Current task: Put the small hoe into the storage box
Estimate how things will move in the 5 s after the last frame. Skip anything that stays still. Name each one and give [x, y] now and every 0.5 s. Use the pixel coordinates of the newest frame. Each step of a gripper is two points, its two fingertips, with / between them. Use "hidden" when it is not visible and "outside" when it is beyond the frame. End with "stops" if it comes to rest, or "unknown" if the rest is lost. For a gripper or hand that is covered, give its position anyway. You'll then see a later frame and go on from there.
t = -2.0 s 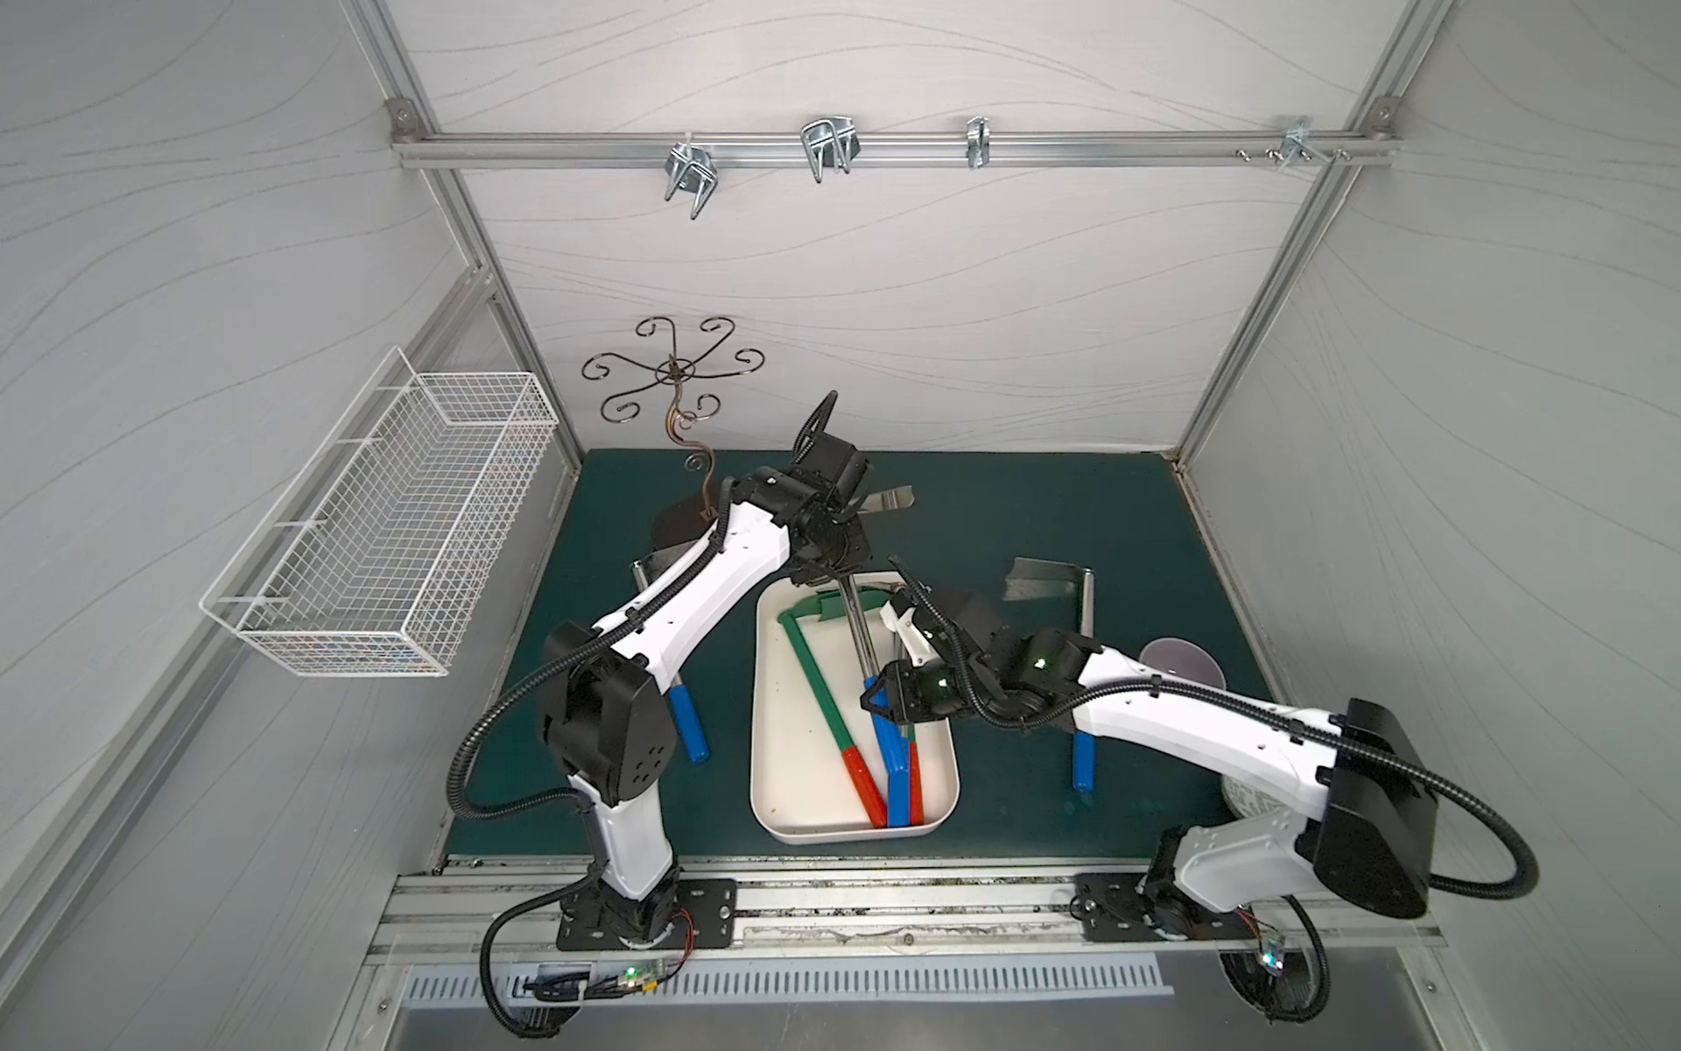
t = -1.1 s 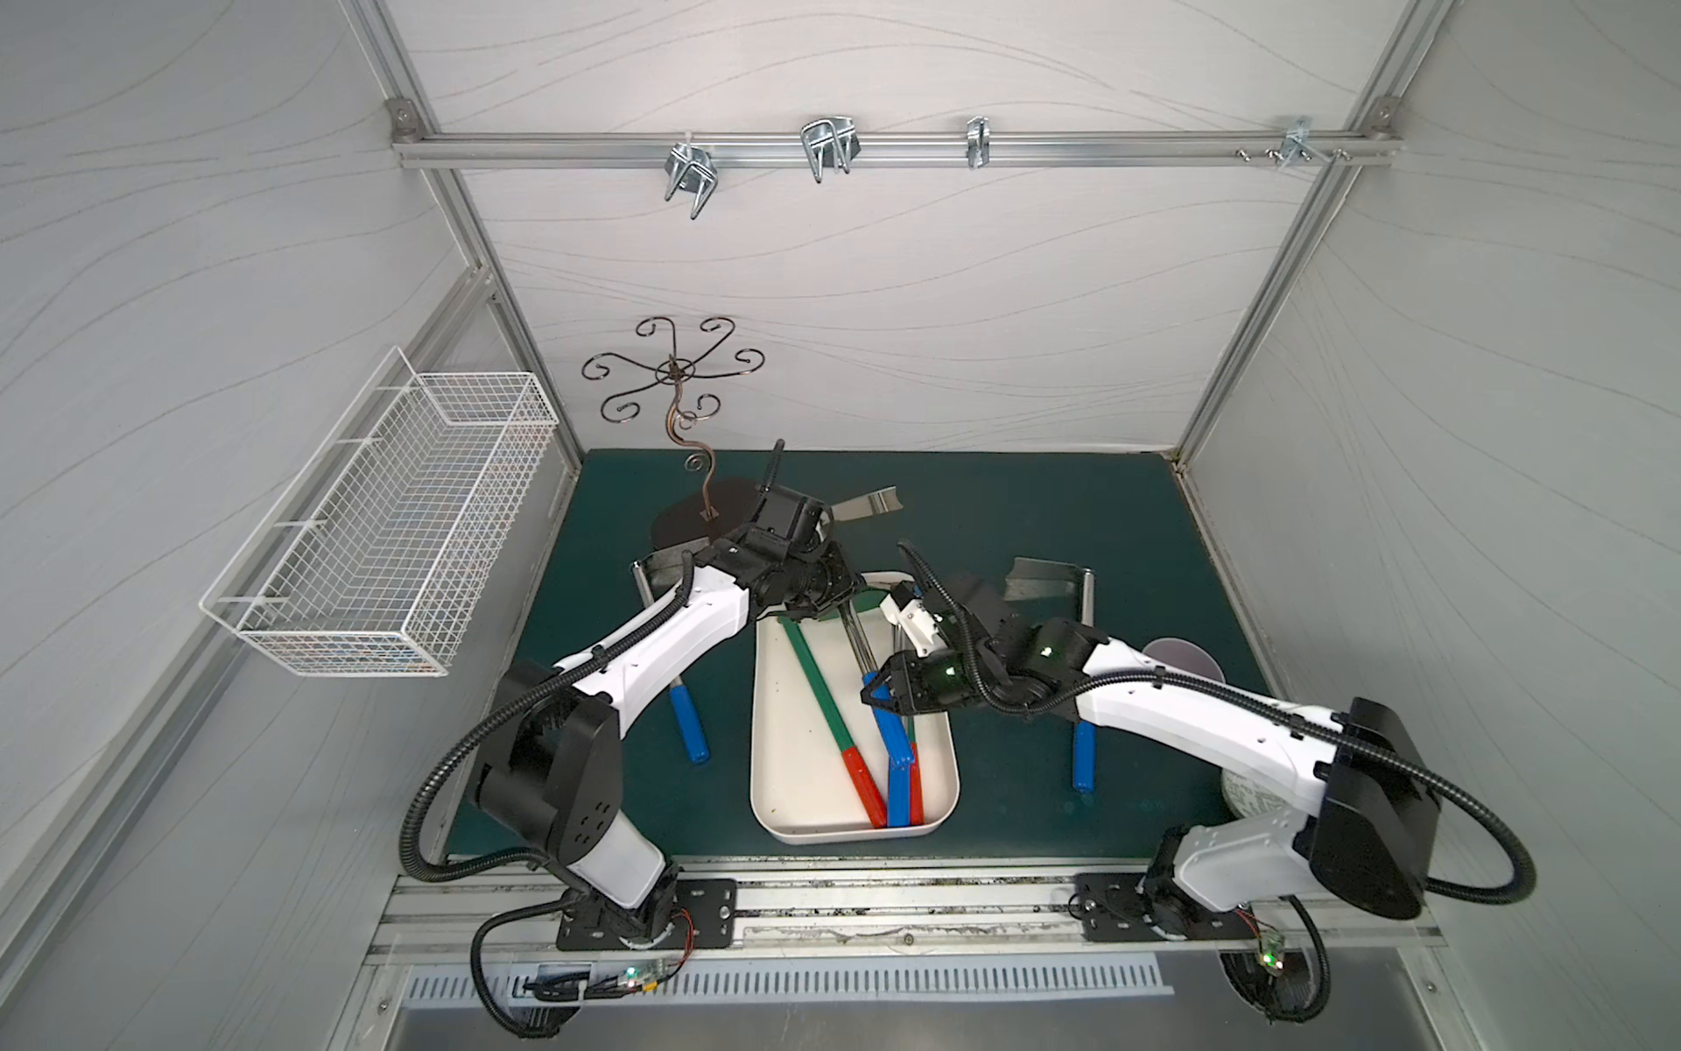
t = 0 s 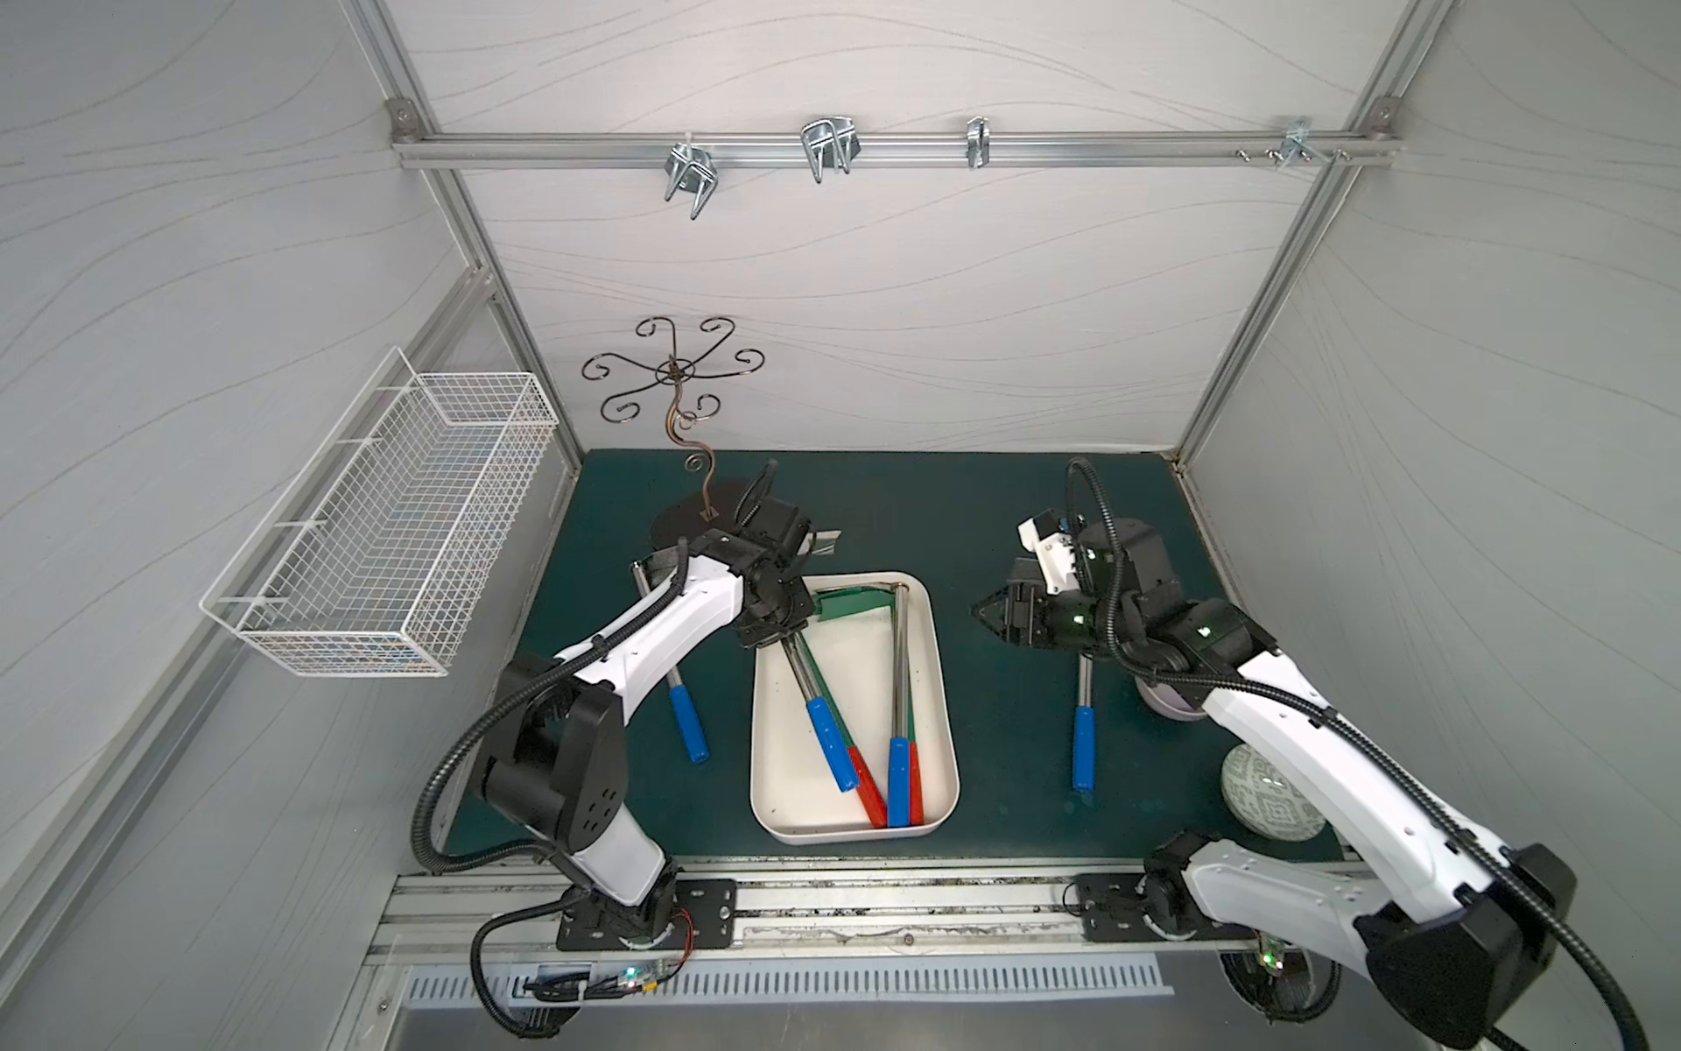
blue-handled steel hoe: [806, 662] [808, 665] [813, 667] [817, 677] [820, 687] [822, 695] [822, 709] stops
robot's left gripper: [784, 629]/[794, 624] [790, 635]/[800, 630] [807, 633]/[818, 628] [810, 649]/[820, 644] [811, 659]/[821, 654] [809, 671]/[819, 667] [807, 674]/[826, 664] [803, 670]/[834, 655] [775, 598]/[818, 584] [684, 631]/[726, 617] [679, 630]/[719, 616]
robot's right gripper: [970, 612]/[996, 614] [974, 628]/[1000, 630] [972, 629]/[998, 631] [972, 630]/[997, 632] [971, 635]/[997, 637] [971, 637]/[996, 639] [971, 639]/[996, 642] [970, 640]/[996, 642] [984, 627]/[1019, 631] [1060, 610]/[1099, 630] [1066, 626]/[1108, 642]

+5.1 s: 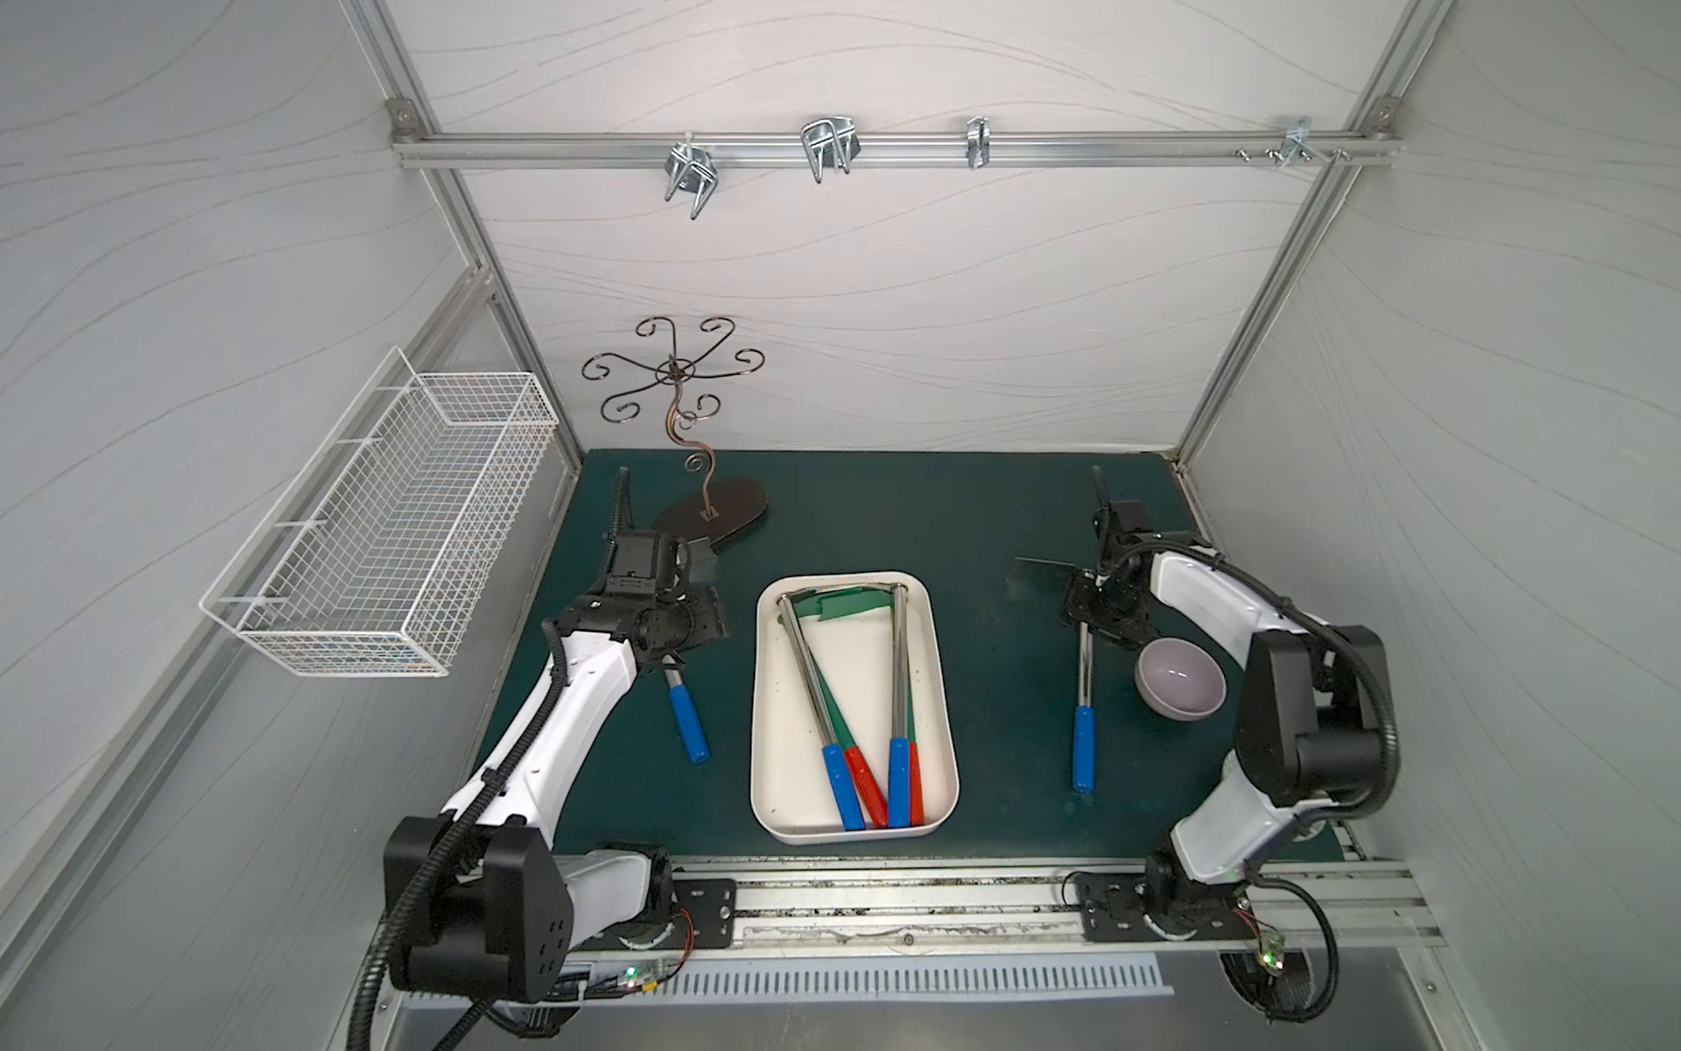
blue-handled steel hoe: [1077, 673] [1075, 672] [1067, 670] [1062, 667] [1060, 654] [981, 655] [912, 672] [904, 681] stops
robot's right gripper: [1065, 624]/[1106, 641] [1059, 640]/[1091, 652] [1062, 645]/[1079, 649] [1062, 650]/[1075, 652] [1063, 617]/[1078, 618] [972, 618]/[987, 616] [890, 635]/[905, 633] [903, 644]/[917, 642] stops

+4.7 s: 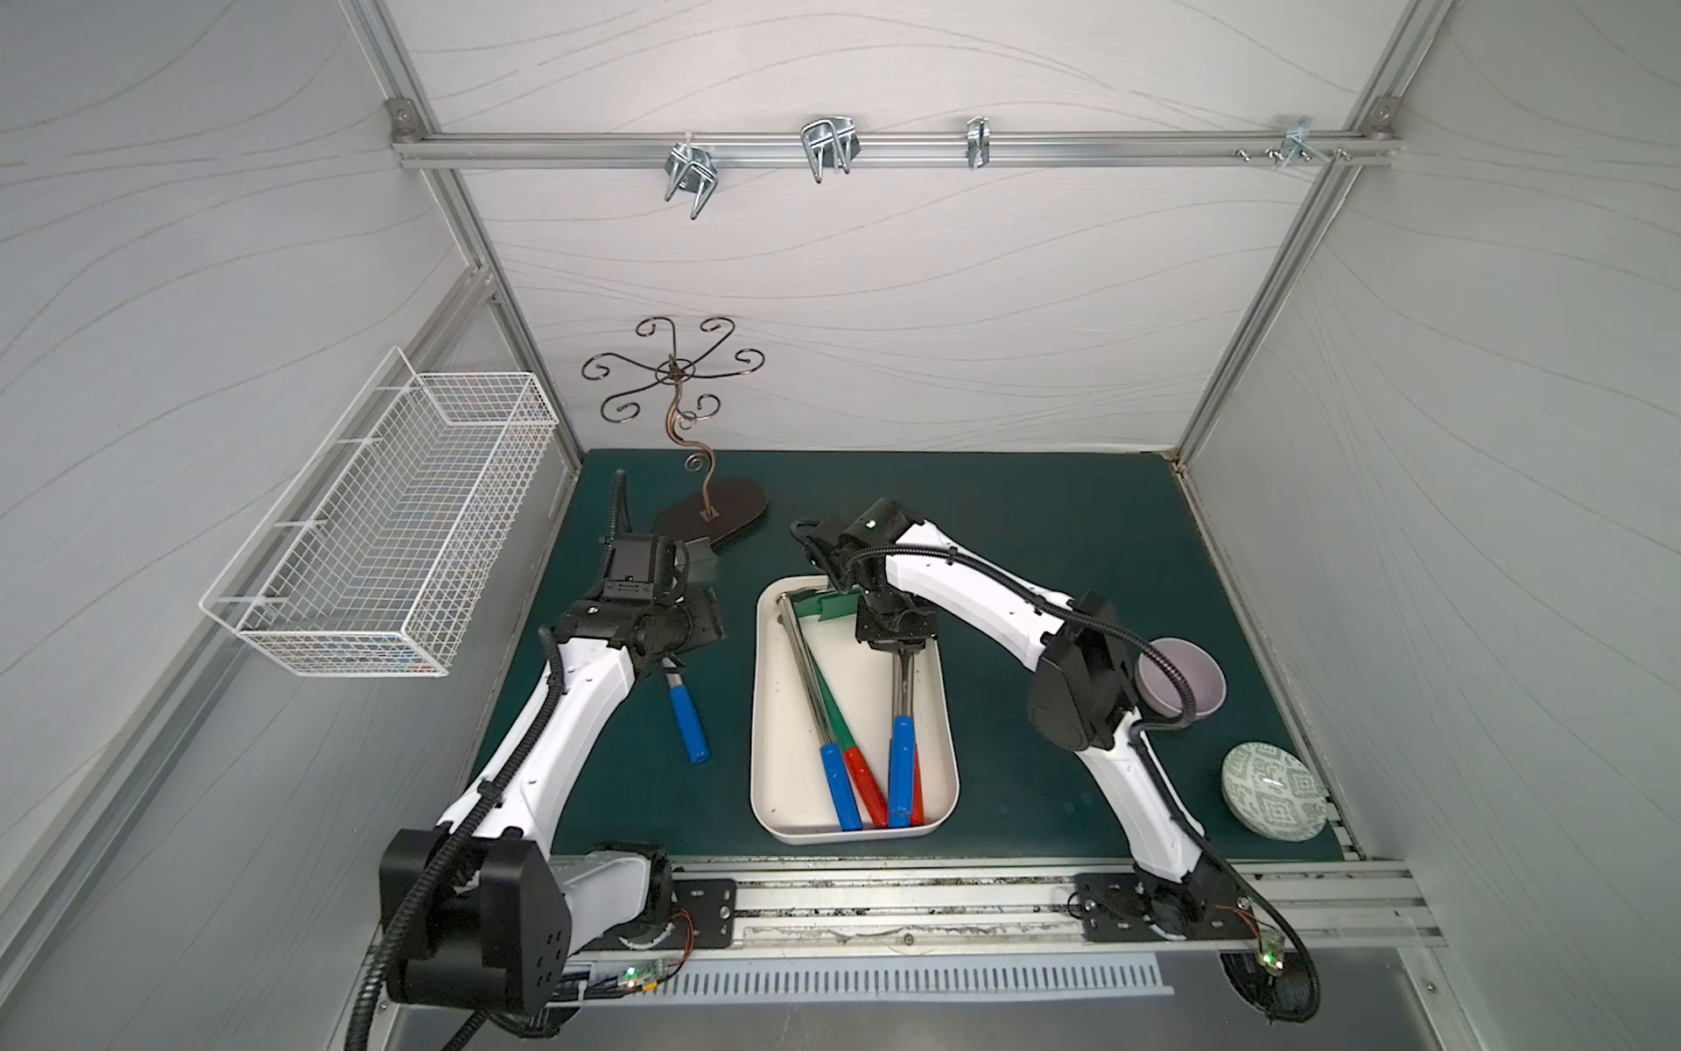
robot's right gripper: [904, 647]/[917, 647] [903, 639]/[917, 639] [902, 644]/[916, 644] [902, 632]/[917, 632] [896, 650]/[910, 650] [895, 656]/[909, 657] [892, 661]/[906, 661] [877, 649]/[911, 650] [887, 617]/[923, 619] [958, 601]/[981, 601] [922, 626]/[931, 626]

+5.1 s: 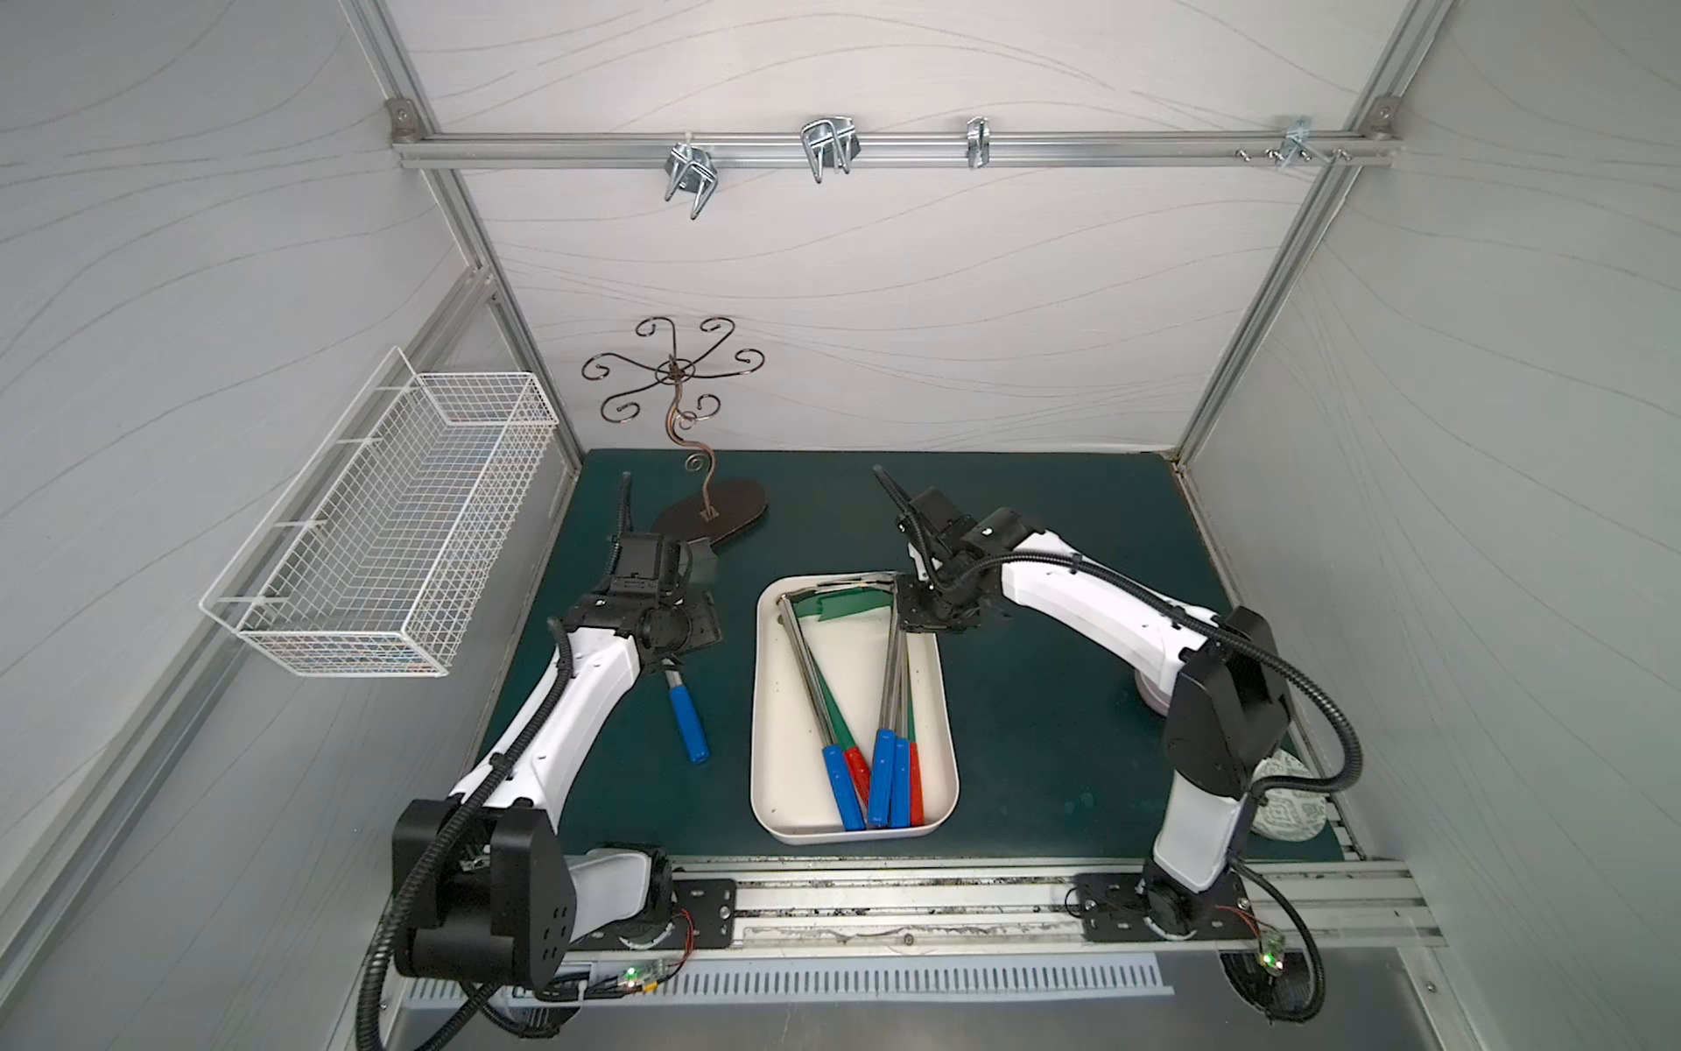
robot's left gripper: [671, 636]/[711, 622] [670, 636]/[710, 622] [670, 636]/[710, 622] [670, 636]/[710, 622] [669, 635]/[710, 621] [659, 638]/[703, 623] [630, 660]/[673, 647] [651, 675]/[688, 662] [667, 678]/[694, 668] stops
robot's right gripper: [902, 626]/[923, 627] [886, 636]/[904, 637] [893, 629]/[906, 630] [881, 637]/[894, 637] [879, 638]/[905, 640] [925, 594]/[957, 598] [984, 609]/[1016, 614] [988, 614]/[1018, 619] [988, 614]/[1018, 619] [994, 596]/[1025, 601] [969, 600]/[1002, 608]

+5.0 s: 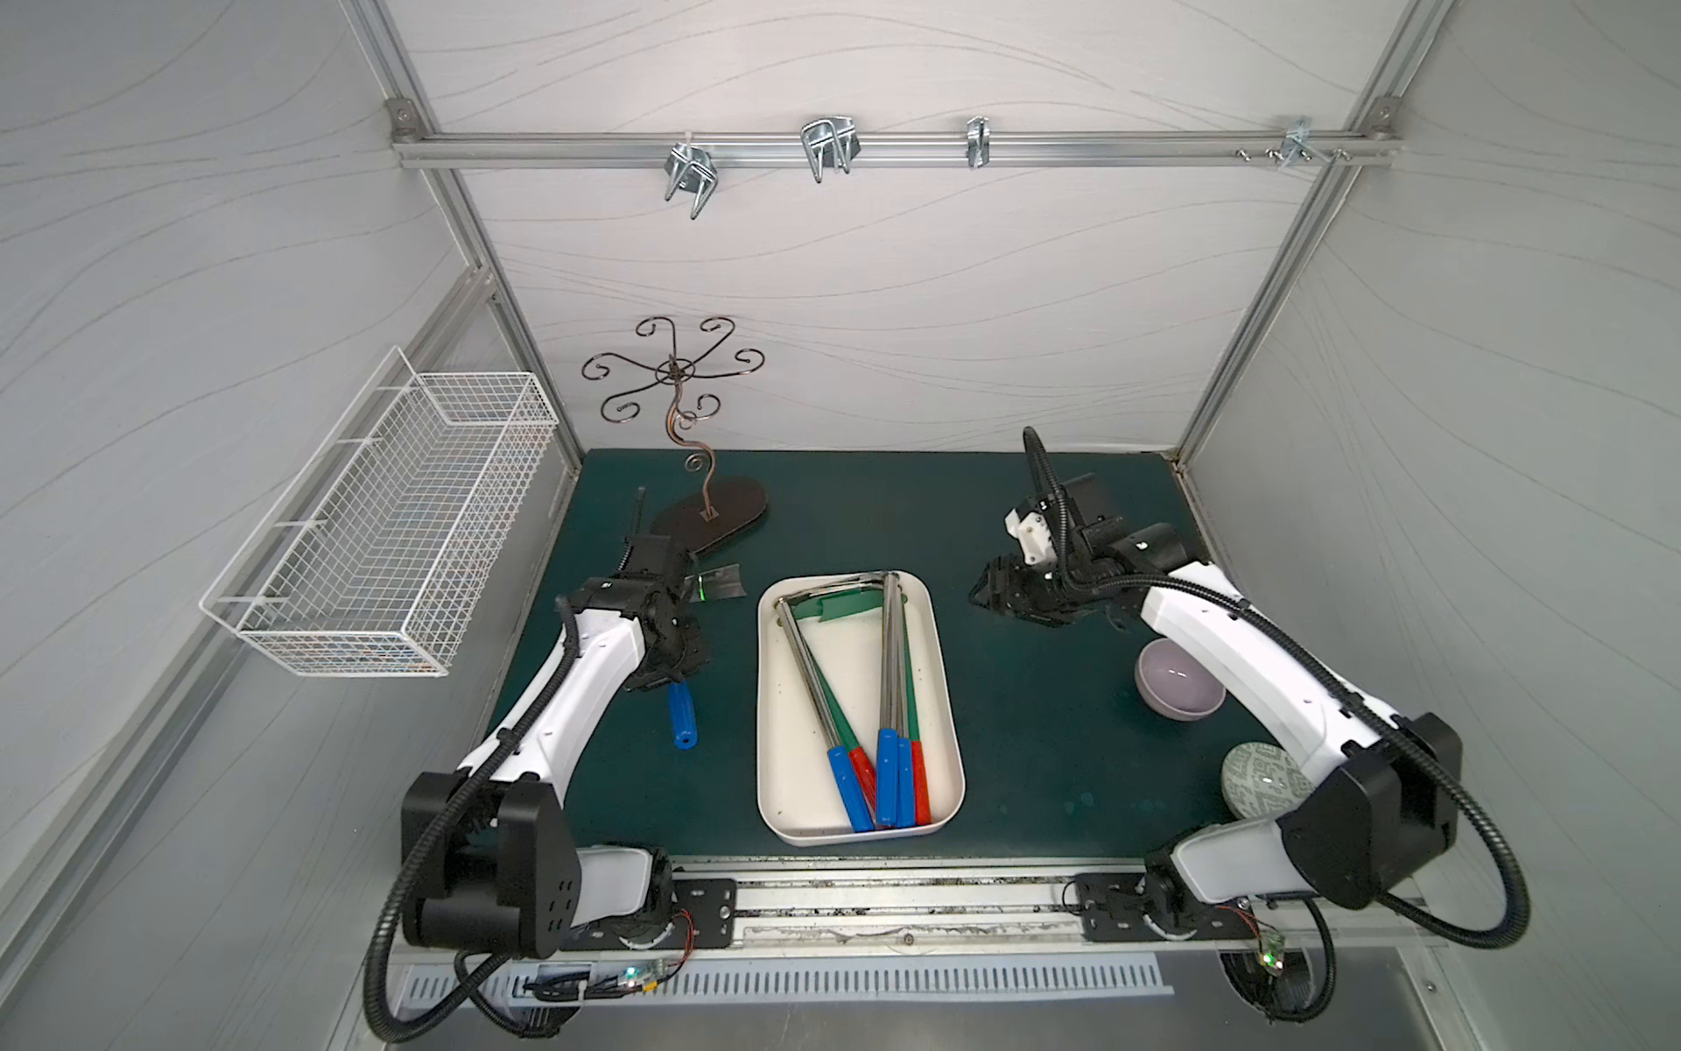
blue-handled steel hoe: [680, 652] [688, 665] [696, 665] [696, 665] [697, 667] [698, 670] [739, 681] [799, 664] [843, 632] stops
robot's left gripper: [671, 672]/[684, 667] [684, 692]/[696, 688] [683, 673]/[710, 664] [677, 651]/[703, 642] [688, 645]/[698, 641] [681, 628]/[692, 625] [723, 639]/[736, 637] [783, 628]/[794, 626] [831, 589]/[843, 586] [837, 592]/[848, 588] [844, 599]/[854, 595]
robot's right gripper: [969, 600]/[1002, 608] [938, 618]/[970, 624] [938, 622]/[971, 627] [937, 624]/[970, 629] [939, 623]/[972, 628] [942, 632]/[975, 636] [947, 637]/[980, 640] [936, 667]/[968, 671] [872, 695]/[905, 696] [852, 711]/[869, 711] [856, 713]/[868, 713]

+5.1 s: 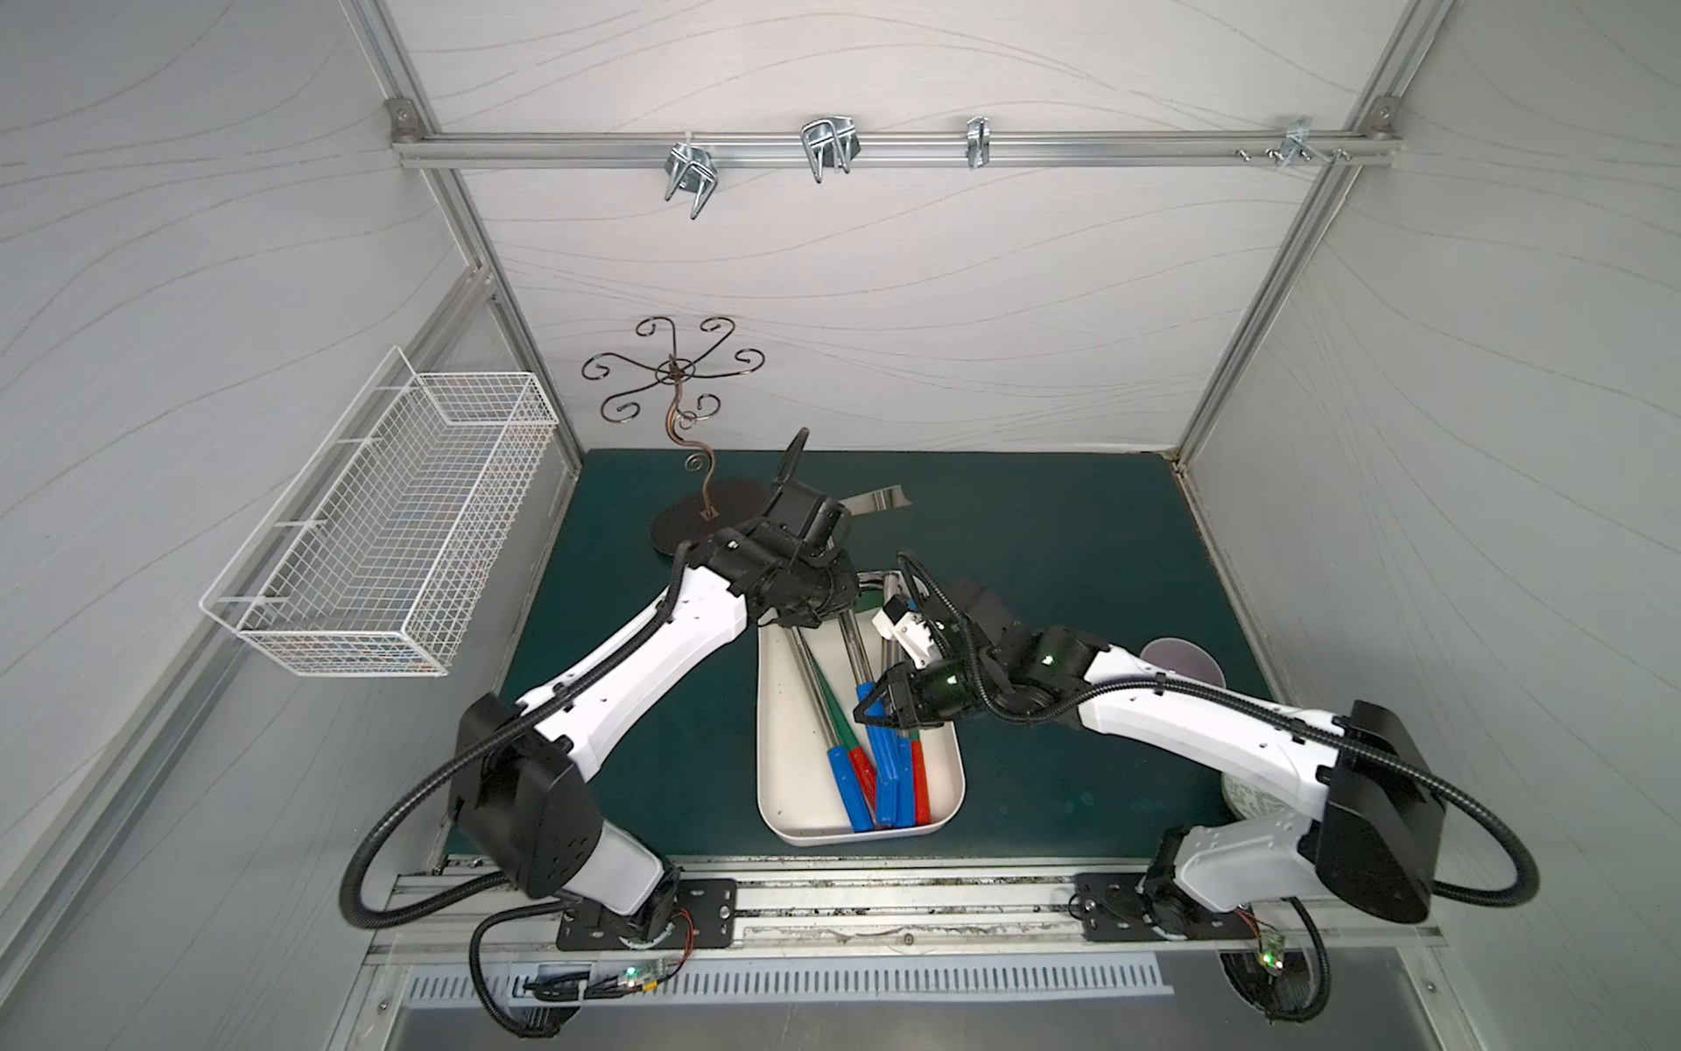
blue-handled steel hoe: [854, 631] [845, 628] [826, 636] [803, 655] [798, 672] [800, 677] [802, 679] [805, 682] stops
robot's left gripper: [842, 601]/[856, 595] [833, 600]/[843, 592] [824, 592]/[833, 586] [778, 610]/[789, 605] [774, 633]/[786, 628] [781, 627]/[793, 623] [781, 629]/[792, 624] [783, 634]/[795, 629] [785, 634]/[796, 630] stops
robot's right gripper: [858, 715]/[869, 714] [853, 716]/[863, 716] [853, 703]/[868, 703] [942, 602]/[975, 606] [987, 614]/[1020, 622] stops

